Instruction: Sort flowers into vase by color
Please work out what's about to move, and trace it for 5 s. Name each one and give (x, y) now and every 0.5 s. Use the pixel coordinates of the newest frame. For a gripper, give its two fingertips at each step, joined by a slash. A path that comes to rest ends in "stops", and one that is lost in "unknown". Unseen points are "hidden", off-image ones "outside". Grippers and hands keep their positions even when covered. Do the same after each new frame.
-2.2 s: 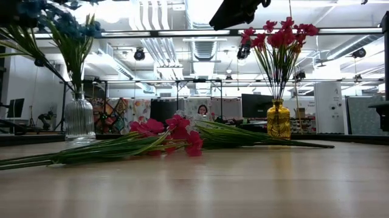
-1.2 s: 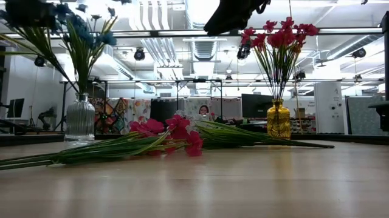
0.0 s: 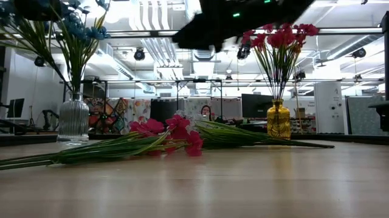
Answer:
blue flower bouquet: (35, 41) (35, 40) (39, 40) (42, 41) (43, 41) (44, 41) (46, 41) (49, 42) (51, 42) (53, 42) (54, 41)
robot's left gripper: (48, 13)/outside (51, 15)/outside (58, 20)/outside (63, 23)/outside (64, 23)/outside (68, 25)/outside (71, 24)/outside (73, 24)/outside (75, 23)/outside (79, 21)/outside (81, 20)/outside
robot's right gripper: (172, 41)/(178, 47) (117, 59)/(130, 64) (83, 72)/(106, 77) (64, 82)/(90, 87) (63, 83)/(88, 89) (60, 97)/(86, 101) (58, 109)/(84, 112) (63, 123)/(88, 123) (61, 121)/(85, 122) (63, 117)/(86, 120) (62, 115)/(85, 118)

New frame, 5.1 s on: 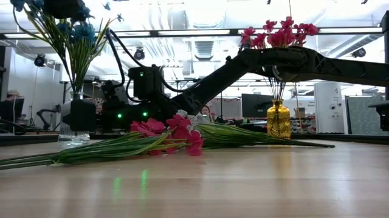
robot's right gripper: (63, 116)/(85, 118) (67, 116)/(83, 118) (69, 118)/(85, 119) (75, 135)/(93, 134) (92, 138)/(106, 135) (93, 121)/(107, 121) (88, 104)/(101, 107) (76, 81)/(92, 88) (73, 95)/(89, 100) stops

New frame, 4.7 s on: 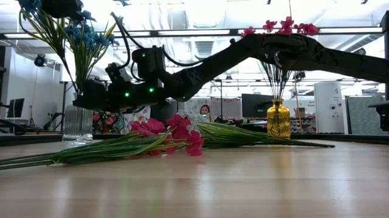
blue flower bouquet: (56, 41) (46, 42) (45, 40) (43, 39) (46, 33) (44, 33) (43, 33) (43, 33) (35, 38) (33, 40) (35, 35)
robot's left gripper: (81, 19)/outside (68, 25)/outside (66, 23)/outside (66, 22)/outside outside (76, 4)/outside (82, 9)/outside (82, 9)/outside (71, 14)/outside (66, 31)/(57, 4) (62, 33)/(51, 9)
robot's right gripper: (73, 100)/(87, 102) (72, 97)/(87, 101) (74, 96)/(90, 99) (86, 100)/(100, 102) (89, 101)/(103, 103) (91, 106)/(106, 109) (94, 104)/(108, 107) (95, 106)/(109, 108) (95, 106)/(109, 108) (95, 107)/(110, 110) (100, 113)/(114, 115)

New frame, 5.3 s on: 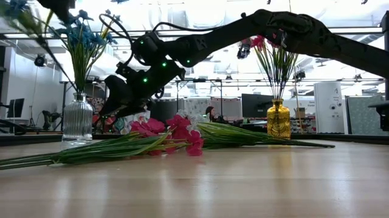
blue flower bouquet: (36, 33) (41, 29) (46, 25) (50, 18) (54, 8) (55, 6) (56, 3) hidden (179, 4) hidden hidden
robot's left gripper: (65, 24)/outside (73, 10)/outside (69, 7)/outside outside outside outside outside outside outside outside outside
robot's right gripper: (100, 111)/(114, 115) (102, 108)/(116, 112) (104, 112)/(117, 115) (114, 106)/(126, 109) (124, 77)/(135, 79) (137, 47)/(147, 52) (153, 8)/(161, 15) outside outside outside outside

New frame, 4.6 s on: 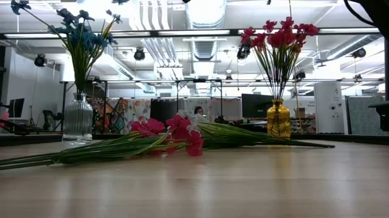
blue flower bouquet: hidden hidden hidden hidden (64, 88) (58, 119) (52, 139) (38, 144) (40, 142) (38, 143) (48, 124)
robot's right gripper: outside outside (135, 18)/(135, 18) (125, 23)/(127, 27) (129, 34)/(133, 42) (125, 55)/(131, 61) (88, 108)/(103, 111) (66, 137)/(84, 137) (67, 115)/(84, 118) (55, 127)/(75, 130) (66, 150)/(72, 149)

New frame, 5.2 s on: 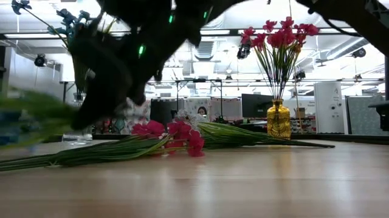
blue flower bouquet: (52, 116) (80, 26) (219, 7) (205, 5) (191, 3) (187, 5) (186, 6) (185, 7) hidden (103, 9) hidden
robot's right gripper: (76, 127)/(77, 127) (122, 45)/(122, 46) outside outside outside outside outside outside outside outside outside

